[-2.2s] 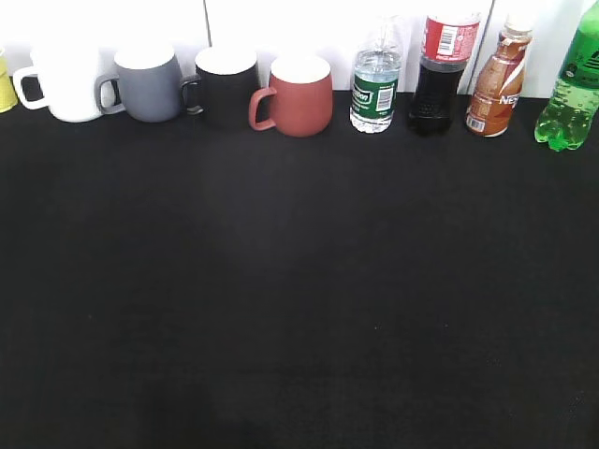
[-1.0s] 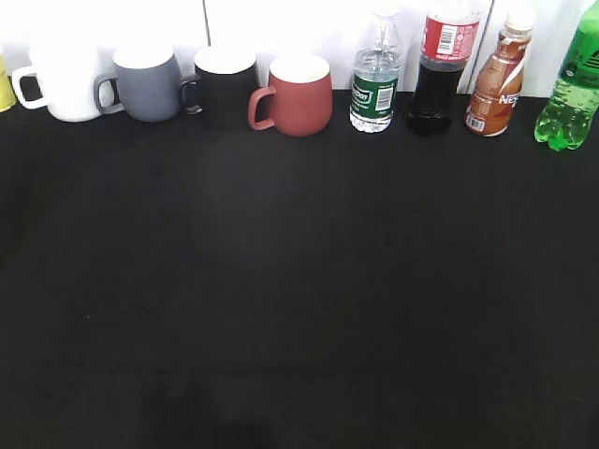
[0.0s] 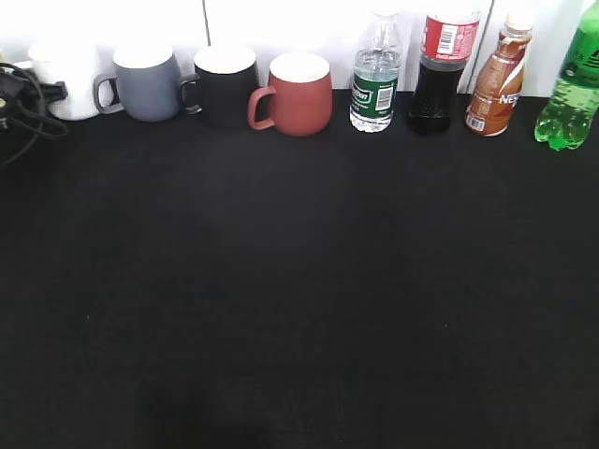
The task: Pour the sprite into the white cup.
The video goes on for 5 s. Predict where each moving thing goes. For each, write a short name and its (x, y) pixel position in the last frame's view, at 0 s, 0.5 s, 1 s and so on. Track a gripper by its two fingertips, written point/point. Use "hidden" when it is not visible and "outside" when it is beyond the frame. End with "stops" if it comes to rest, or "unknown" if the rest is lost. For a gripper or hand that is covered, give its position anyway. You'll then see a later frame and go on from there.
white mug: (65, 80) (65, 78) (92, 45) (186, 92) (223, 106) (227, 106) (242, 129) (248, 160) (245, 178) (246, 186) (248, 186)
green Sprite bottle: (579, 77) (579, 77) (579, 77) (579, 77) (580, 77) (585, 70) (516, 48) (377, 63) (359, 88) (359, 88) (357, 82)
robot's left gripper: (22, 79)/(34, 77) (24, 69)/(29, 68) (21, 11)/(28, 9) (176, 69)/(183, 71) (177, 69)/(183, 70) (176, 63)/(182, 64) (205, 79)/(212, 81) (206, 107)/(212, 109) (210, 140)/(216, 142) (213, 145)/(219, 148) (215, 147)/(220, 150)
robot's right gripper: outside outside outside outside (558, 91)/outside (557, 89)/(590, 92) (499, 58)/(535, 44) (401, 99)/(412, 60) (409, 90)/(412, 50) (410, 86)/(411, 47) (410, 82)/(410, 43)

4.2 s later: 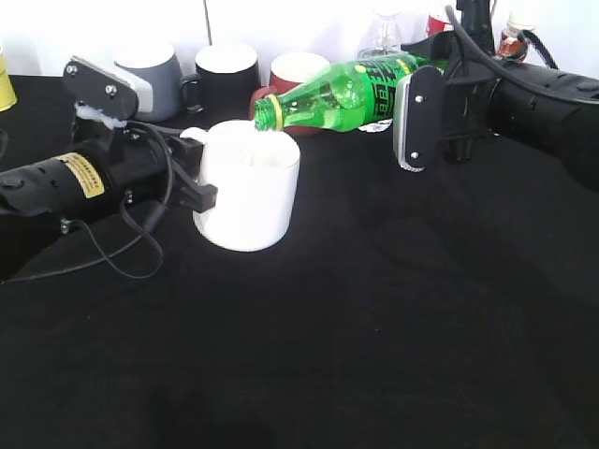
white mug: (245, 185) (247, 186) (249, 187) (205, 160) (117, 115) (34, 71) (54, 77) (64, 80) stops
green Sprite bottle: (360, 91) (358, 85) (356, 79) (379, 64) (428, 52) (475, 39) (475, 42) (531, 49) (585, 64) (575, 70) (573, 73)
robot's left gripper: (210, 142)/(216, 144) (214, 147)/(220, 150) (215, 148)/(220, 151) (193, 89)/(199, 90) (18, 54)/(25, 53) outside (26, 65)/(34, 65) outside (82, 63)/(104, 66) (87, 63)/(109, 66) (45, 135)/(80, 138)
robot's right gripper: (409, 88)/(411, 48) (410, 84)/(410, 45) (410, 81)/(410, 42) (395, 61)/(424, 31) (429, 30)/(465, 26) (433, 43)/(469, 38) (432, 49)/(468, 45) (487, 41)/(524, 42) (563, 67)/(592, 69) (543, 81)/(585, 83) (574, 129)/outside

